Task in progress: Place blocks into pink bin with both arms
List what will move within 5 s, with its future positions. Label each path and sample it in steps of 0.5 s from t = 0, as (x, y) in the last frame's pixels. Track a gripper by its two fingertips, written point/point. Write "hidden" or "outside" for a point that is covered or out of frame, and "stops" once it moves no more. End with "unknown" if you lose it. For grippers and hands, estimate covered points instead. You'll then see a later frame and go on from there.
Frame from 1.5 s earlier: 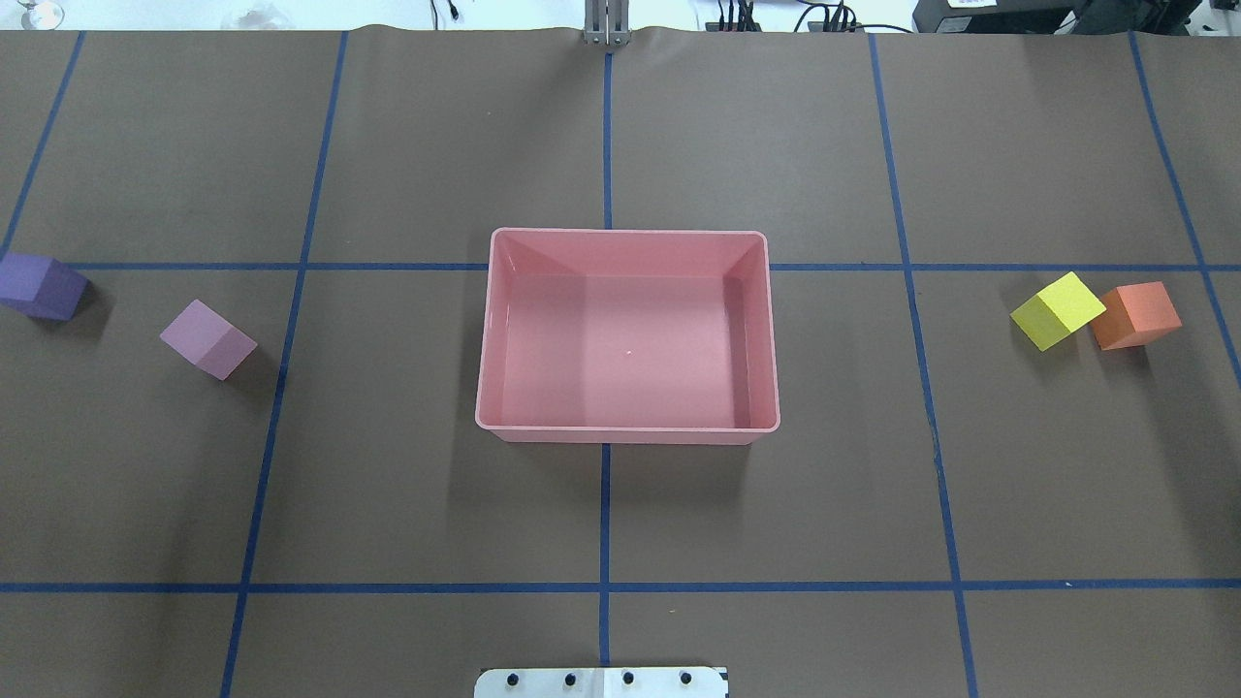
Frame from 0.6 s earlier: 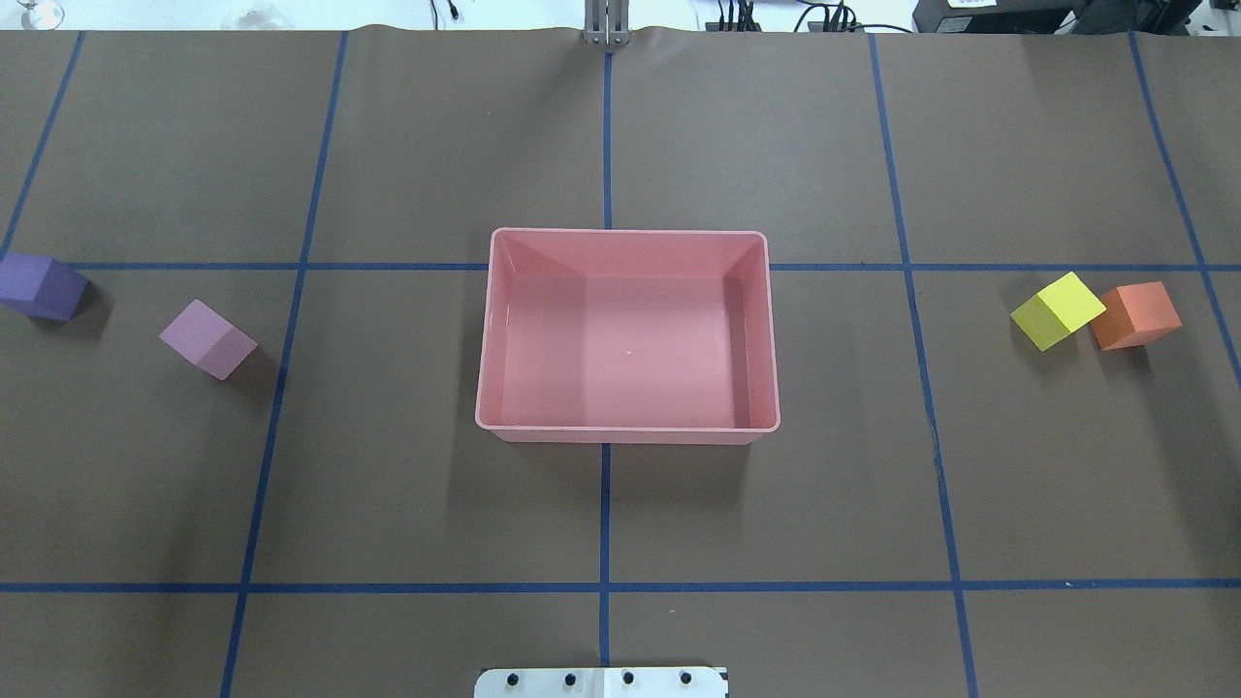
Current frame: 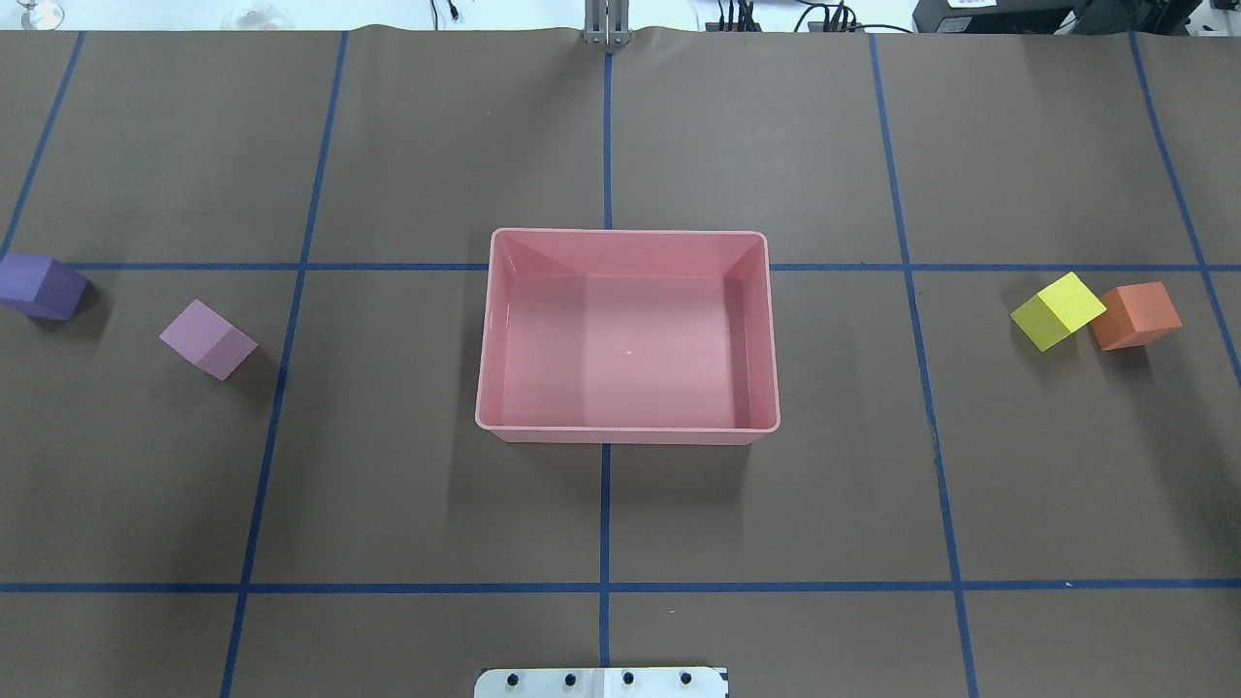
pink block: (207, 339) (207, 339) (207, 339) (207, 339) (207, 339) (207, 339) (207, 339) (207, 335) (206, 331) (253, 308) (337, 270)
robot's left gripper: outside outside (12, 292)/(89, 280) (89, 307)/(163, 300) (161, 307)/(226, 327) (177, 305)/(234, 338) (173, 309)/(227, 344) (175, 311)/(229, 345) (196, 320)/(232, 341) (180, 291)/(220, 308) (225, 229)/(271, 238)
robot's right gripper: outside outside outside outside outside outside outside outside outside (1226, 228)/outside (1123, 258)/(1183, 237)

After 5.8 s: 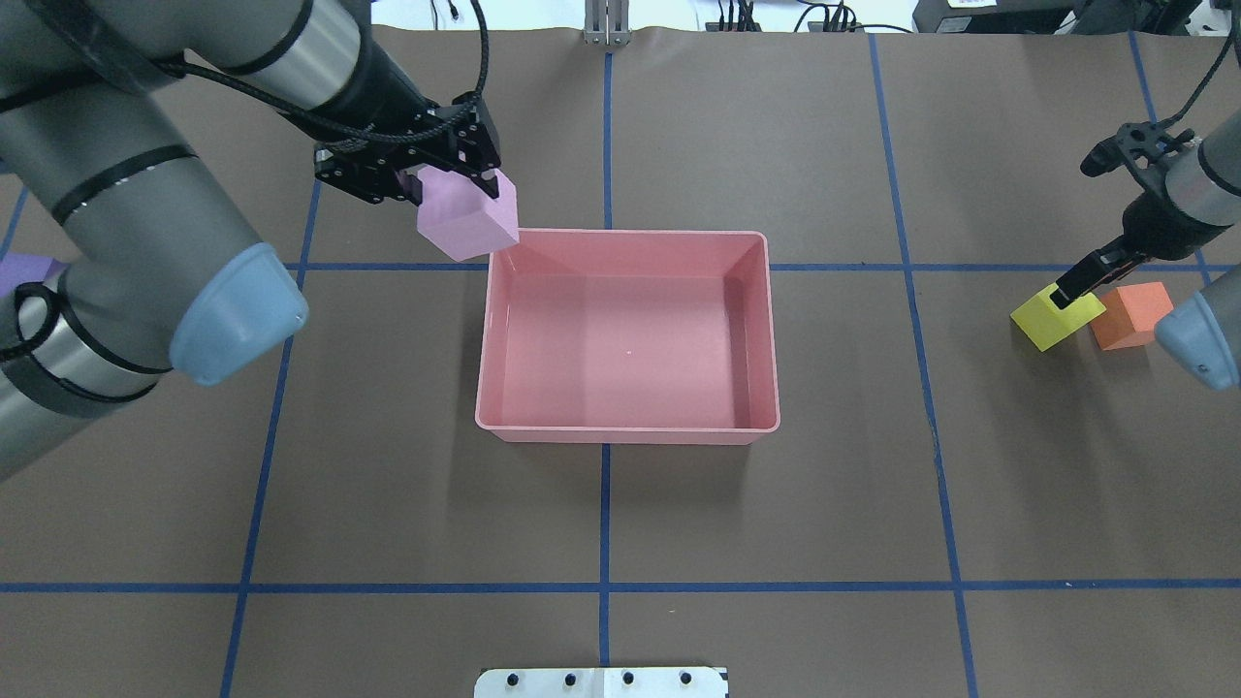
pink block: (467, 211) (523, 248) (571, 267) (606, 302) (634, 341) (627, 335) (621, 330) stops
yellow block: (1057, 310) (1057, 310) (1057, 310) (1051, 311) (1041, 309) (998, 261) (955, 213) (913, 164) (848, 194) (783, 227) (724, 259)
robot's left gripper: (434, 205)/(488, 191) (495, 245)/(549, 231) (544, 260)/(598, 248) (593, 295)/(645, 285) (602, 296)/(679, 278) (572, 251)/(656, 232) (423, 184)/(507, 188) (128, 134)/(206, 156) outside/(17, 183) outside outside
robot's right gripper: (1057, 301)/(1110, 273) (1038, 307)/(1089, 278) (1034, 317)/(1086, 289) (1027, 325)/(1077, 297) (1024, 316)/(1056, 297) (1018, 275)/(1052, 259) (975, 195)/(1013, 192) (886, 153)/(931, 159) (812, 171)/(860, 178) (741, 201)/(792, 209) (696, 250)/(746, 257)

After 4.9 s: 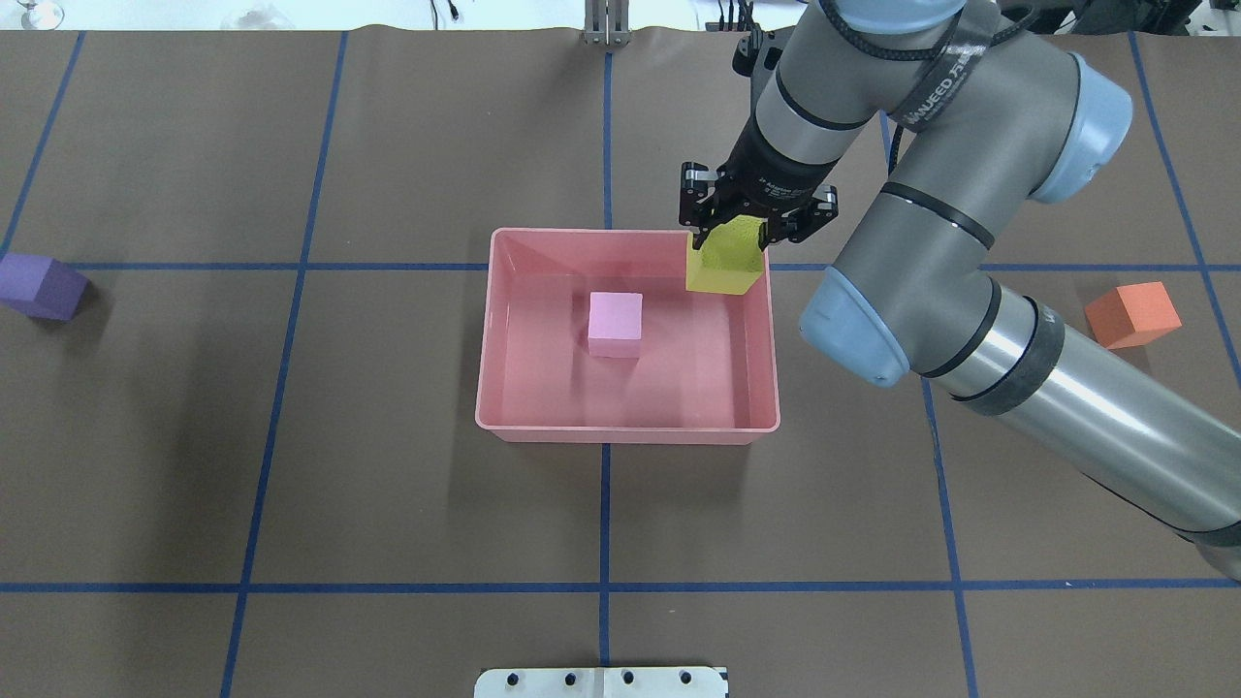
yellow block: (727, 254) (716, 277) (709, 297) (700, 317) (696, 327) (701, 331) (706, 335) stops
purple block: (41, 287) (41, 287) (41, 287) (41, 287) (55, 270) (96, 220) (137, 170) (222, 146) (398, 199) (476, 236) (507, 260)
robot's left gripper: outside outside/(28, 243) outside/(53, 275) outside/(64, 293) (9, 295)/(63, 299) (29, 280)/(69, 282) (39, 196)/(86, 191) (200, 157)/(248, 137) (395, 219)/(442, 196) (457, 258)/(503, 237) (493, 285)/(539, 267)
robot's right gripper: (699, 245)/(749, 252) (687, 272)/(736, 278) (683, 287)/(732, 292) (673, 313)/(722, 317) (657, 315)/(725, 322) (663, 276)/(747, 287) (806, 215)/(891, 220) (1012, 235)/(1092, 217) (1150, 274)/(1221, 250) (1160, 290)/(1225, 272) (1134, 308)/(1196, 290)

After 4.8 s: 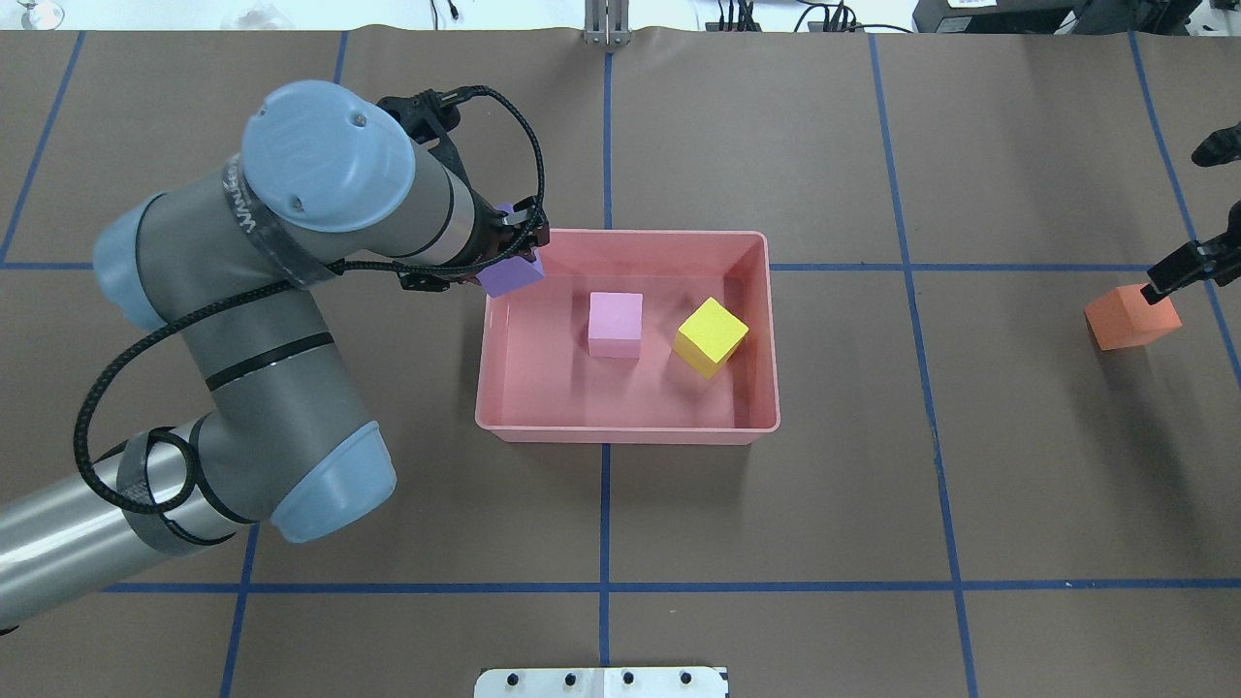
purple block: (502, 254) (514, 268) (516, 276) (526, 298) (555, 364) (558, 352) stops
orange block: (1132, 316) (1132, 316) (1132, 316) (1132, 316) (1134, 301) (1133, 211) (1017, 197) (893, 188) (769, 264) (700, 302) (649, 376)
robot's left gripper: (483, 275)/(529, 255) (497, 290)/(542, 271) (497, 296)/(542, 278) (504, 319)/(550, 303) (491, 323)/(569, 297) (456, 302)/(539, 283) (353, 277)/(436, 274) (204, 245)/(288, 259) (100, 240)/(181, 266) (74, 252)/(146, 282) (65, 247)/(136, 275)
robot's right gripper: (1148, 298)/(1212, 281) (1121, 317)/(1182, 298) (1111, 318)/(1170, 299) (1113, 323)/(1170, 305) (1119, 304)/(1157, 290) (1119, 211)/(1158, 203) (1052, 131)/(1099, 131) (873, 177)/(927, 180) (733, 265)/(786, 269) (673, 301)/(726, 304) (635, 288)/(716, 298)

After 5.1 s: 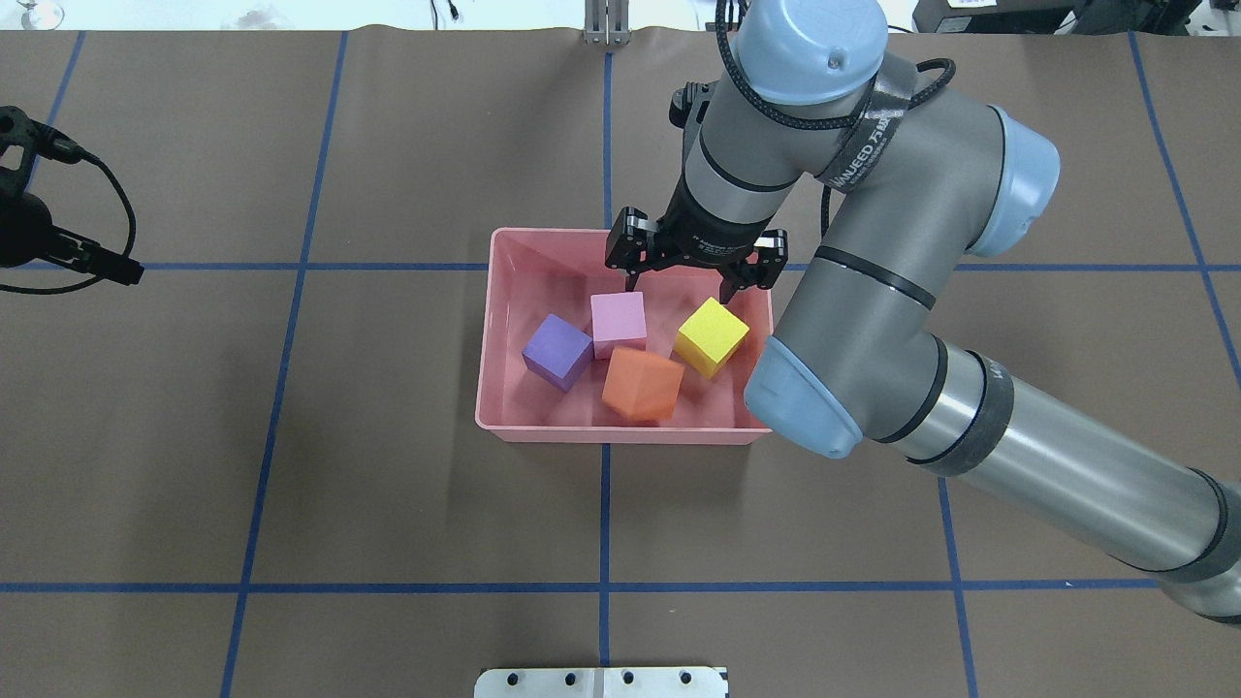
robot's left gripper: (65, 246)/(136, 275) (22, 223)/(97, 249) outside outside outside outside outside outside stops
robot's right gripper: (634, 285)/(719, 296) (758, 210)/(844, 221) (1032, 176)/(1116, 159) outside outside outside outside outside outside outside outside

